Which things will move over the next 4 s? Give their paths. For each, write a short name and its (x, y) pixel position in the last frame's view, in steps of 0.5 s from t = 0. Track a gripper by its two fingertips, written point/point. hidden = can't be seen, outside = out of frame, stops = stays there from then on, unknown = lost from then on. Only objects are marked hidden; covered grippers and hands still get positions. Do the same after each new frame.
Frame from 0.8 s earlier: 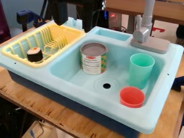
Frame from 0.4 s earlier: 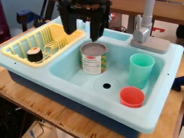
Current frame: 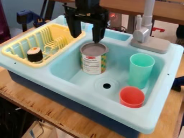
pineapple can with gray lid: (94, 58) (94, 58) (94, 58) (94, 58) (94, 58) (91, 60) (89, 62) (85, 65) (84, 67)
black robot gripper: (76, 37)/(96, 43) (84, 40)/(102, 45) (91, 42)/(109, 48) (91, 41)/(108, 46) (93, 41)/(109, 46) (88, 47)/(106, 53) (84, 54)/(102, 60) (73, 59)/(93, 67) (67, 58)/(89, 67)

